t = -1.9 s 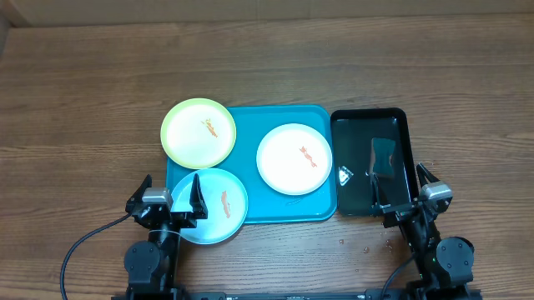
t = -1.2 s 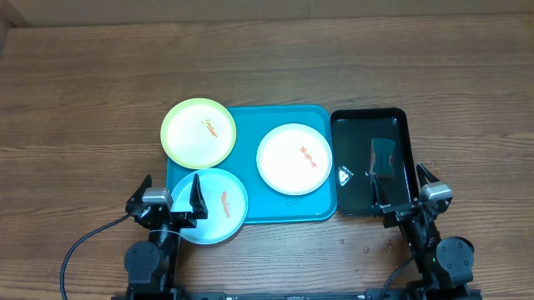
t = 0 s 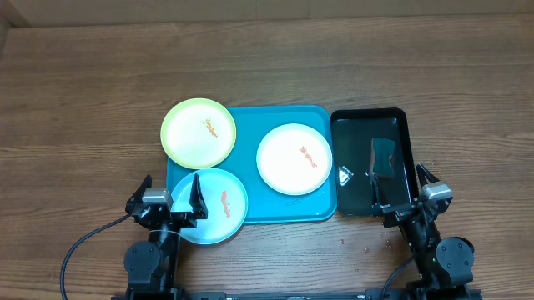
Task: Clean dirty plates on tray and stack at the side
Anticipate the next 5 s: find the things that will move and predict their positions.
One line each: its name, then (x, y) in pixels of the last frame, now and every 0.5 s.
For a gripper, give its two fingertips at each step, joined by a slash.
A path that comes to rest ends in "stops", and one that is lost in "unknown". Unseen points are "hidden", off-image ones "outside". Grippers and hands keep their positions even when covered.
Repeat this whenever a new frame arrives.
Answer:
robot's left gripper: (151, 176)/(195, 175) (151, 176)/(195, 175) (151, 176)/(195, 175) (151, 176)/(195, 175) (151, 176)/(195, 175) (153, 176)/(196, 175) (155, 175)/(198, 176) (162, 175)/(205, 179) (162, 167)/(208, 169) (198, 155)/(220, 150) (232, 155)/(247, 153)
robot's right gripper: (373, 175)/(417, 166) (373, 175)/(417, 166) (373, 175)/(417, 166) (373, 175)/(417, 166) (373, 175)/(416, 166) (374, 175)/(414, 167) (374, 175)/(413, 167) (375, 175)/(415, 168) (387, 152)/(432, 151) (372, 138)/(415, 144) (364, 150)/(397, 154)

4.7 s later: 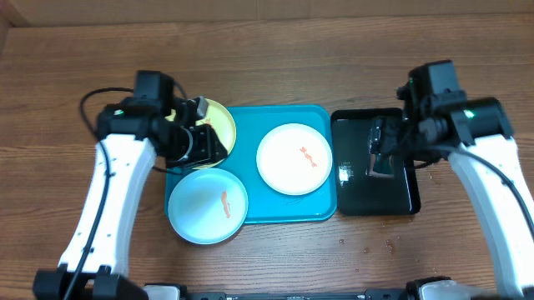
robot's left gripper: (214, 157)/(228, 154) (243, 153)/(258, 152) (246, 159)/(259, 158) (252, 162)/(258, 161) (256, 159)/(256, 159) stops
robot's right gripper: (370, 144)/(405, 149) (364, 152)/(395, 156) (366, 145)/(397, 149) (366, 148)/(395, 152) (368, 150)/(393, 153) (368, 150)/(395, 154) (372, 156)/(393, 159) (373, 154)/(392, 157) (376, 159)/(387, 161) (372, 161)/(375, 161) (366, 162)/(382, 164)

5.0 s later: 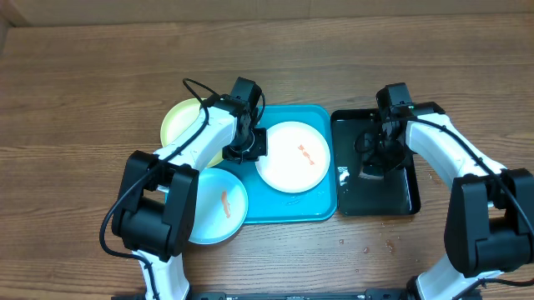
robot's right gripper: (366, 162)/(382, 164) (373, 163)/(374, 163) (374, 165)/(374, 165) (374, 166)/(374, 166) (370, 169)/(370, 169) (368, 167)/(368, 167) (371, 161)/(371, 161) stops

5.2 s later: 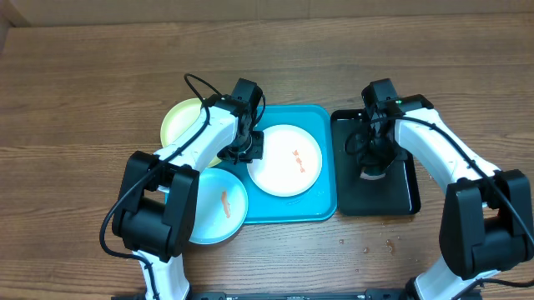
green sponge: (374, 161) (375, 154) (368, 148) (332, 136) (322, 140) (312, 145) (300, 156) (288, 167) (319, 156) (354, 156) (378, 165)
robot's right gripper: (373, 162)/(373, 162) (374, 159)/(374, 159) (371, 142)/(371, 142) (320, 138)/(320, 138) (312, 145)/(312, 145) (312, 149)/(312, 149) (311, 157)/(311, 157) (283, 175)/(283, 175) (303, 153)/(303, 153) (375, 155)/(375, 155) (362, 163)/(390, 162)

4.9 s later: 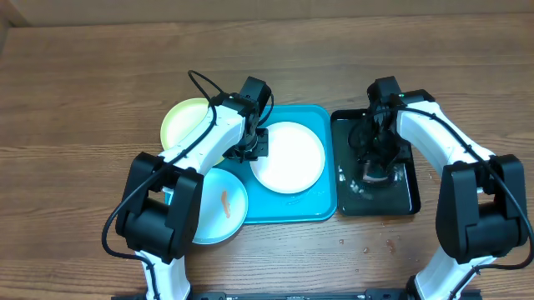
white plate: (288, 157) (288, 158) (288, 158) (288, 158) (288, 158) (288, 158) (288, 158) (289, 158) (290, 158) (284, 135) (309, 119)
robot's left gripper: (249, 156)/(251, 156) (249, 156)/(252, 156) (247, 156)/(254, 156) (247, 156)/(254, 156) (247, 156)/(254, 156) (247, 156)/(254, 156) (247, 155)/(254, 155) (248, 158)/(253, 158) (253, 158)/(253, 158) (249, 134)/(249, 134) (268, 108)/(269, 108)
robot's right gripper: (362, 163)/(390, 161) (365, 168)/(386, 167) (358, 169)/(387, 169) (357, 159)/(382, 160) (350, 156)/(388, 158) (358, 174)/(391, 175) (355, 150)/(393, 152) (387, 129)/(427, 138) (438, 124)/(477, 143) (442, 117)/(480, 137) (442, 117)/(480, 137)

